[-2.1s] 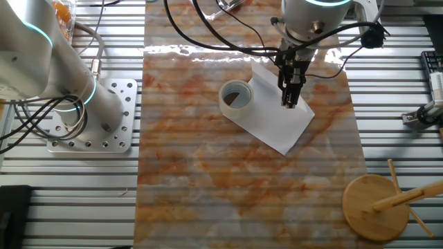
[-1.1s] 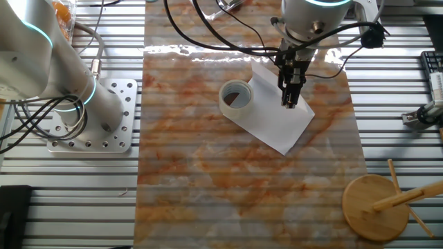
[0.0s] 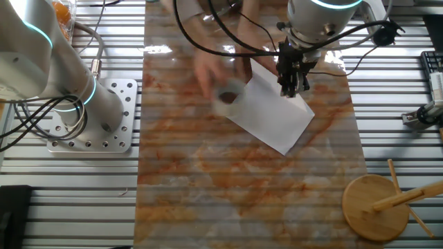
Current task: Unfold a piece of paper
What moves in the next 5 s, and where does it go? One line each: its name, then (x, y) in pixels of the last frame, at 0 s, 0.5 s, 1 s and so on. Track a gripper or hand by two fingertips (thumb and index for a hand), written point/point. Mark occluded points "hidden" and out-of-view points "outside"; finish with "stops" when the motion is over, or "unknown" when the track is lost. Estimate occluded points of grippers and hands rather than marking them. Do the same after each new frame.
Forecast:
roll of clear tape: (229, 98) (213, 109) (213, 109) (213, 109) (216, 109) (222, 110) stops
human hand on the left: (226, 82)/(210, 99) (208, 97)/(193, 113) (202, 72)/(186, 90) (196, 46)/(178, 66) (203, 57)/(186, 76) (209, 71)/(195, 91) (196, 33)/(181, 61) outside outside (150, 2)/(143, 6) outside
human hand on the right: (242, 75)/(269, 73) (242, 84)/(260, 98) (241, 79)/(262, 90) (241, 74)/(265, 82) (246, 73)/(265, 80) (252, 65)/(262, 72) (248, 47)/(262, 55) outside outside outside outside
gripper: (281, 81)/(285, 96) (283, 88)/(283, 89) (283, 89)/(283, 89) (282, 89)/(282, 89) (282, 89)/(282, 89) (282, 92)/(282, 92) (280, 96)/(280, 96) (280, 99)/(280, 99) (279, 102)/(279, 102) stops

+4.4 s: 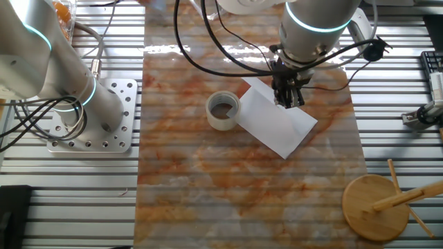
gripper: (279, 102)/(279, 102) (278, 103)/(278, 103) (278, 103)/(278, 103) (278, 104)/(278, 104) (272, 109)/(272, 109) (268, 118)/(268, 118) (264, 117)/(264, 117) (262, 119)/(262, 119) (262, 117)/(262, 117) (266, 113)/(266, 113) (271, 113)/(271, 113)

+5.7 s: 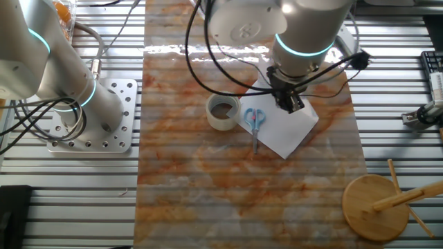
white sheet of paper: (276, 111) (278, 108) (280, 104) (282, 101) (284, 100) (286, 99) stops
gripper: (281, 105)/(281, 105) (290, 102)/(290, 102) (296, 98)/(296, 98) (302, 94)/(302, 94) (304, 90)/(304, 90) (306, 87)/(306, 87) (306, 87)/(306, 87) (307, 86)/(307, 86) (306, 86)/(306, 86) (307, 86)/(307, 86) (307, 82)/(307, 82)

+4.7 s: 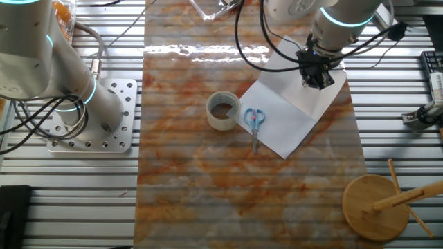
gripper: (306, 85)/(306, 85) (308, 80)/(308, 80) (308, 79)/(308, 79) (312, 79)/(312, 79) (314, 78)/(314, 78) (314, 78)/(314, 78) (313, 78)/(313, 78) (310, 73)/(310, 73) (305, 76)/(305, 76) stops

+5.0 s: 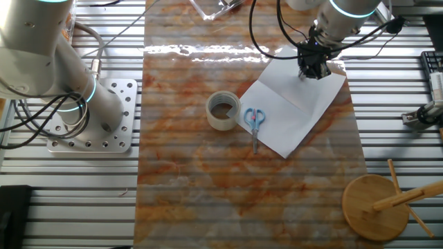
gripper: (302, 77)/(302, 77) (309, 77)/(309, 77) (325, 81)/(325, 81) (333, 85)/(333, 85) (336, 86)/(336, 86) (339, 86)/(339, 86) (341, 86)/(341, 86) (340, 85)/(340, 85) (336, 80)/(336, 80) (330, 82)/(330, 82) (326, 78)/(326, 78)

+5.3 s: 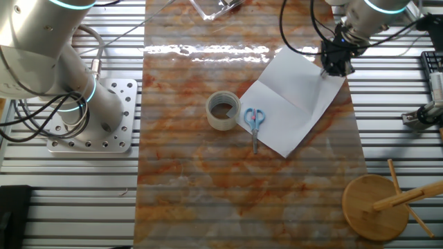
gripper: (324, 76)/(324, 76) (316, 73)/(316, 73) (312, 71)/(312, 71) (313, 70)/(313, 70) (313, 70)/(313, 70) (307, 64)/(307, 64) (296, 58)/(296, 58) (291, 55)/(291, 55) (288, 55)/(288, 55) stops

